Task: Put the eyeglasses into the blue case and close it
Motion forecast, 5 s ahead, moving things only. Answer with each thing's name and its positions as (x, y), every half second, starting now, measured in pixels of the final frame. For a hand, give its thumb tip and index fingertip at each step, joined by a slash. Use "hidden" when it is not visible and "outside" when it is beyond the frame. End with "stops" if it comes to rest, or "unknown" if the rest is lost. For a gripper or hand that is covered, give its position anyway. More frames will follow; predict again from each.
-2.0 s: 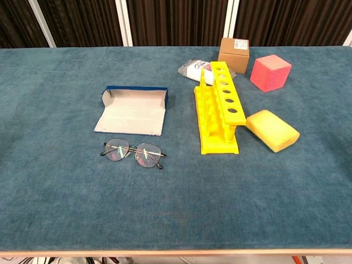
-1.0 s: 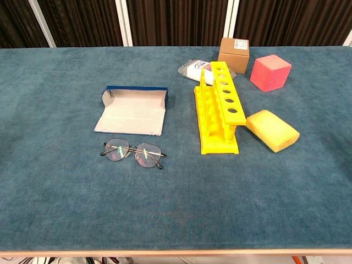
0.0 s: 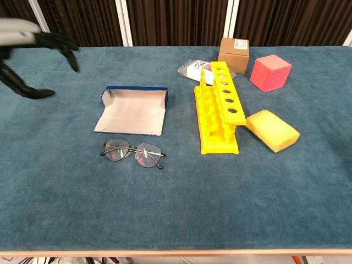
wire-frame eyeglasses: (134, 153) (134, 153) (134, 153) (134, 153) (134, 153) (134, 153) (133, 153) (133, 148) (130, 132) (129, 111) (128, 106)
five-fingered robot hand: (53, 92)/(76, 70) (114, 131)/(129, 116) (122, 144)/(131, 133) (126, 148)/(133, 140) (133, 151)/(137, 145) (134, 148)/(136, 144) (134, 148)/(136, 146) (132, 144)/(135, 140) (127, 129)/(130, 125) (126, 109)/(129, 106) (125, 105)/(128, 101)

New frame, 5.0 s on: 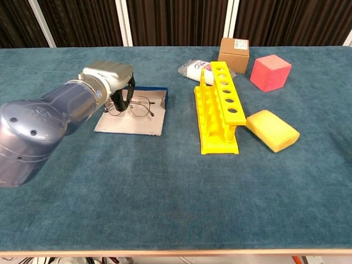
wire-frame eyeglasses: (128, 106) (128, 107) (131, 105) (133, 101) stops
five-fingered robot hand: (125, 105)/(128, 101) (127, 107)/(130, 102) (130, 105)/(133, 100) (132, 101)/(134, 97) (131, 101)/(133, 97) (130, 100)/(134, 88) (125, 91)/(130, 75) (118, 97)/(117, 87) (115, 119)/(110, 113) (118, 123)/(114, 117) (117, 123)/(113, 116)

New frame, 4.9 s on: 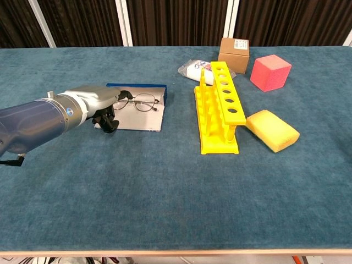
wire-frame eyeglasses: (132, 102) (132, 101) (132, 99) (134, 96) stops
five-fingered robot hand: (117, 123)/(113, 117) (118, 122)/(114, 116) (120, 121)/(116, 115) (123, 117)/(118, 111) (123, 114)/(119, 109) (120, 123)/(114, 118) (114, 137)/(124, 100) (117, 137)/(125, 102) (120, 135)/(127, 104) (123, 132)/(134, 106) (124, 127)/(135, 107)

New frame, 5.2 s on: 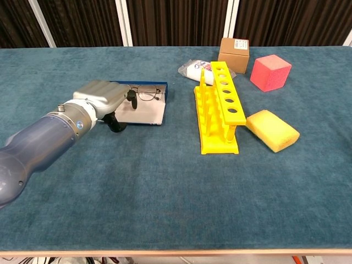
wire-frame eyeglasses: (134, 93) (135, 90) (135, 90) (135, 90) (135, 90) (135, 90) (128, 96) (120, 102) stops
blue glasses case: (133, 102) (135, 96) (135, 94) (135, 94) (134, 94) (133, 94) (126, 100) (118, 104) (117, 103) (121, 102) (120, 101)
five-fingered robot hand: (125, 125)/(135, 108) (123, 117)/(133, 102) (126, 110)/(134, 100) (130, 107)/(135, 99) (127, 105)/(131, 99) (122, 105)/(124, 99) (105, 104)/(109, 98) (97, 103)/(101, 98) (107, 96)/(110, 89) (113, 93)/(117, 86) (114, 91)/(116, 84)

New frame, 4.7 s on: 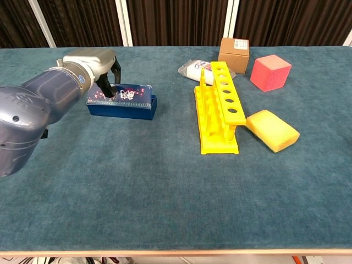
wire-frame eyeglasses: (123, 105) (120, 103) (117, 102) (113, 100) stops
blue glasses case: (122, 102) (120, 100) (117, 99) (113, 98) stops
five-fingered robot hand: (114, 92)/(117, 85) (113, 91)/(116, 84) (110, 91)/(113, 83) (105, 91)/(108, 74) (103, 84)/(104, 49) (94, 92)/(97, 57) (93, 102)/(97, 76) (101, 105)/(103, 87) (104, 105)/(104, 89) (103, 104)/(107, 75) (83, 96)/(92, 59)

